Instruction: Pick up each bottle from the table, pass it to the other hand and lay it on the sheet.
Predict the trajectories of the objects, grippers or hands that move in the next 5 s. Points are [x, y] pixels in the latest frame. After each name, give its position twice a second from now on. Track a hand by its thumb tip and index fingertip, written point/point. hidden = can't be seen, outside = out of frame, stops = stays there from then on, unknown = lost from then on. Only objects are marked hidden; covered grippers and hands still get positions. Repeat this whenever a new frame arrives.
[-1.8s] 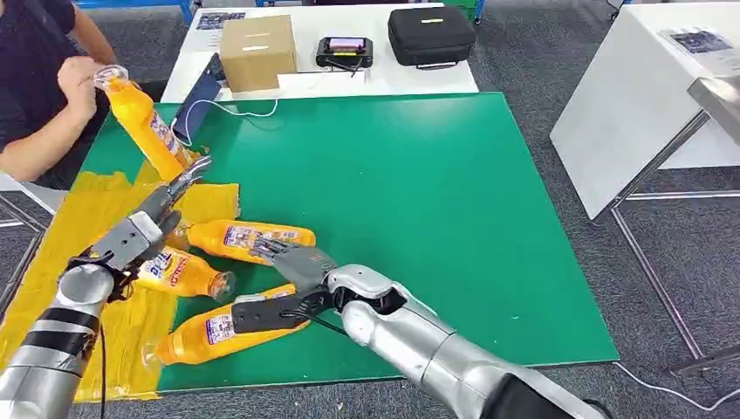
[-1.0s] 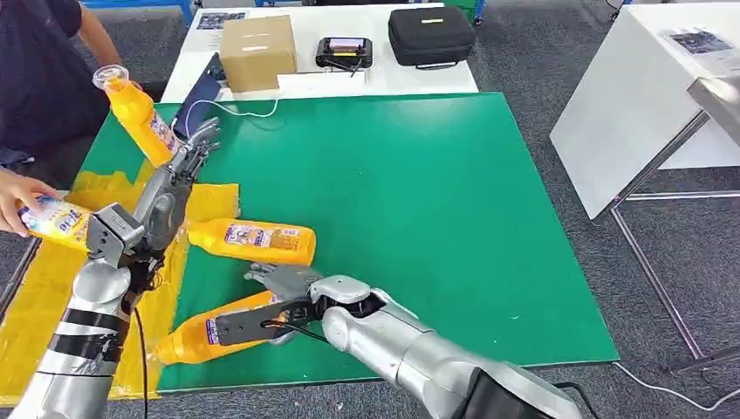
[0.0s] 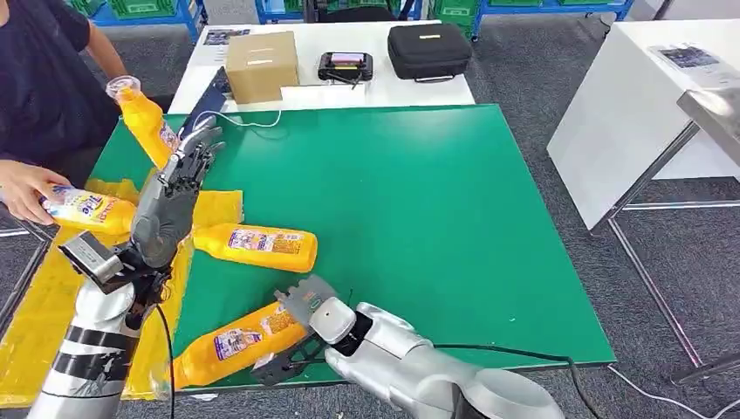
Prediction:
orange detergent bottle: [95, 211] [119, 215] [143, 220] [162, 220] [176, 226] [119, 188] [76, 116] [132, 117] stops
orange detergent bottle: [240, 343] [319, 318] [398, 293] [488, 289] [483, 288] [484, 287] [497, 296] [532, 321] stops
orange detergent bottle: [250, 247] [266, 244] [282, 242] [298, 240] [313, 244] [336, 245] stops
left robot hand: [171, 208]/[213, 117] [125, 230]/[174, 121] [79, 251]/[134, 125] [58, 272]/[117, 144] [51, 264]/[112, 134] [46, 257]/[111, 132] [37, 273]/[101, 150] [2, 303]/[65, 175] [0, 325]/[51, 194] [0, 358]/[33, 215] [0, 369]/[36, 222]
right robot hand: [277, 353]/[275, 294] [354, 333]/[352, 274] [431, 313]/[429, 254] [520, 314]/[524, 258] [517, 313]/[516, 256] [517, 310]/[516, 253] [545, 291]/[533, 239] [658, 200]/[607, 148] [665, 196]/[633, 94] [535, 309]/[512, 226] [456, 350]/[467, 267]
human hand on the left: [55, 198]/[71, 183] [73, 196]/[87, 188] [91, 193]/[103, 194] [104, 191]/[116, 194] [109, 189]/[123, 192] [88, 162]/[102, 174] [90, 142]/[109, 158] [129, 123]/[149, 143] [120, 45]/[137, 54] [186, 54]/[197, 60] [200, 53]/[211, 60]

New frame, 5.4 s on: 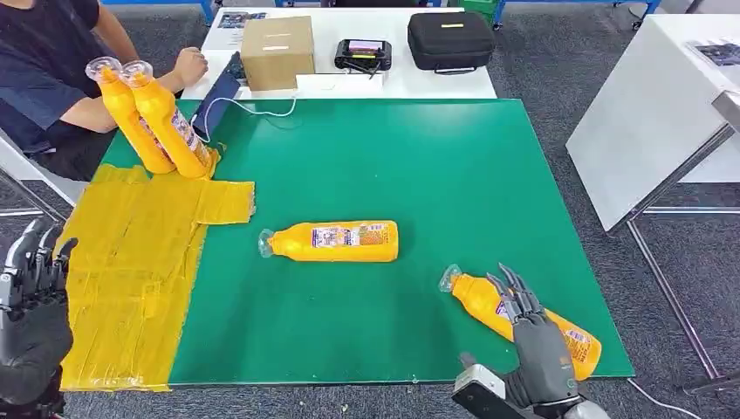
orange detergent bottle: [526, 322] [525, 322] [524, 321] [524, 321] [524, 322] [528, 316] [536, 307] [542, 300] [542, 302] [543, 306] [544, 312]
left robot hand: [0, 370]/[37, 220] [0, 366]/[35, 215] [0, 358]/[35, 207] [1, 335]/[45, 190] [2, 309]/[58, 171] [2, 312]/[61, 174] [1, 334]/[56, 192] [0, 345]/[47, 204] [0, 338]/[47, 196] [0, 327]/[49, 187] [0, 312]/[55, 176]
right robot hand: [462, 355]/[487, 274] [517, 351]/[546, 280] [551, 348]/[585, 290] [547, 338]/[576, 279] [535, 325]/[555, 262] [521, 313]/[546, 247] [508, 300]/[545, 231] [503, 295]/[535, 236] [507, 305]/[536, 261] [512, 315]/[541, 282] [524, 329]/[557, 297]

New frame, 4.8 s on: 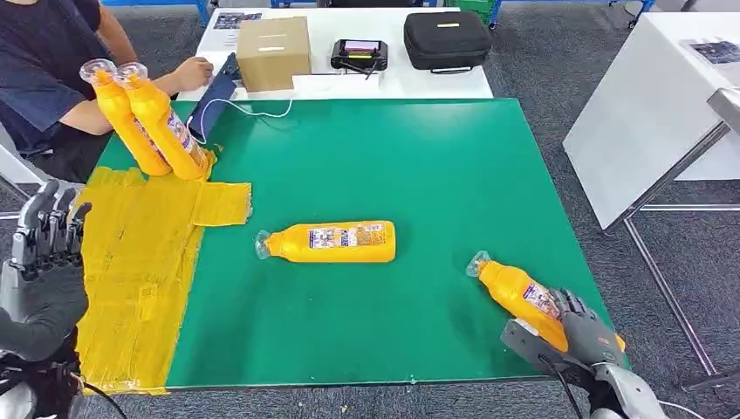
orange detergent bottle: [547, 310] [540, 315] [543, 323] [474, 261] [390, 232] [323, 246] [257, 260] [210, 297] [206, 295] [183, 284] [160, 274]
left robot hand: [0, 318]/[51, 182] [0, 303]/[61, 168] [0, 291]/[71, 164] [26, 298]/[76, 183] [85, 303]/[105, 198] [156, 306]/[149, 204] [227, 309]/[193, 211] [216, 316]/[188, 214] [216, 315]/[199, 249] [201, 307]/[197, 247] [186, 299]/[196, 244]
right robot hand: [518, 322]/[548, 291] [532, 340]/[571, 308] [548, 346]/[578, 318] [490, 292]/[507, 256] [418, 267]/[425, 221] [364, 281]/[364, 228] [310, 294]/[302, 234] [275, 323]/[257, 267] [273, 317]/[250, 271] [300, 301]/[286, 243] [327, 285]/[323, 215]
human hand on the left: [200, 64]/[213, 67] [202, 65]/[215, 69] [191, 60]/[200, 58] [188, 63]/[199, 64] [192, 66]/[205, 71] [196, 64]/[209, 69] stops

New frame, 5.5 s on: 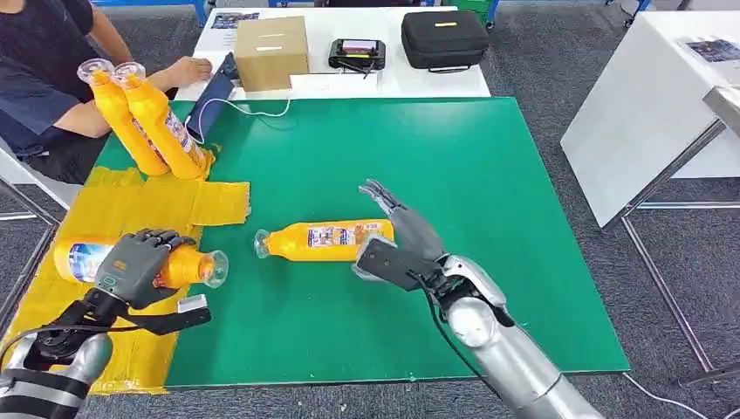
orange detergent bottle: [136, 263] [148, 286] [160, 285] [171, 284] [105, 225] [55, 144] [92, 120] stops
orange detergent bottle: [328, 241] [328, 241] [330, 241] [331, 241] [355, 247] [353, 245] [346, 205] [307, 191] [244, 231] [198, 279] [201, 292]
left robot hand: [171, 292]/[194, 242] [164, 315]/[193, 249] [177, 293]/[205, 223] [190, 271]/[217, 198] [161, 257]/[199, 175] [150, 256]/[186, 172] [140, 272]/[164, 181] [166, 279]/[173, 190] [196, 284]/[185, 194] [213, 300]/[195, 205] [218, 318]/[217, 245]
right robot hand: [354, 269]/[360, 188] [338, 247]/[339, 171] [342, 263]/[338, 195] [347, 279]/[336, 219] [364, 274]/[376, 231] [368, 278]/[379, 236] [358, 256]/[376, 216] [319, 253]/[344, 205] [278, 293]/[292, 234] [248, 337]/[250, 274] [241, 351]/[244, 287]
human hand on the left: [199, 63]/[212, 67] [200, 63]/[213, 67] [162, 149]/[156, 160] [125, 235]/[98, 252] [99, 207]/[90, 237] [76, 163]/[94, 186] [89, 139]/[104, 165] [131, 103]/[146, 114] [165, 91]/[182, 95] [164, 100]/[182, 107] [167, 103]/[186, 109]

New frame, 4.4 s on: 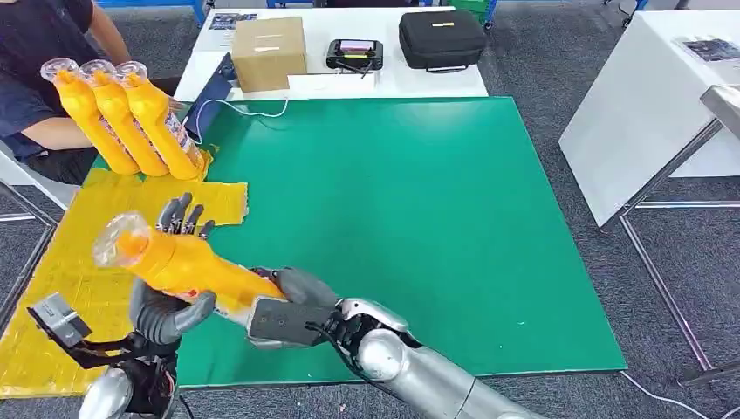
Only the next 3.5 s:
orange detergent bottle: [197, 275] [202, 290] [198, 291] [193, 257] [175, 263] [150, 296] [156, 285] [161, 281]
left robot hand: [212, 296]/[187, 194] [218, 315]/[217, 241] [216, 321]/[216, 251] [204, 284]/[210, 221] [195, 284]/[205, 227] [190, 310]/[200, 257] [213, 323]/[208, 263] [211, 308]/[190, 244]
right robot hand: [250, 333]/[252, 271] [242, 350]/[244, 285] [249, 348]/[252, 284] [297, 322]/[299, 238] [326, 307]/[331, 215] [342, 299]/[354, 207] [345, 296]/[357, 203] [349, 301]/[369, 206]
human hand on the left: [164, 100]/[182, 106] [166, 103]/[185, 109] [169, 105]/[190, 110] [171, 112]/[192, 122] [173, 114]/[194, 126] [174, 114]/[195, 125] outside [79, 189]/[67, 206]

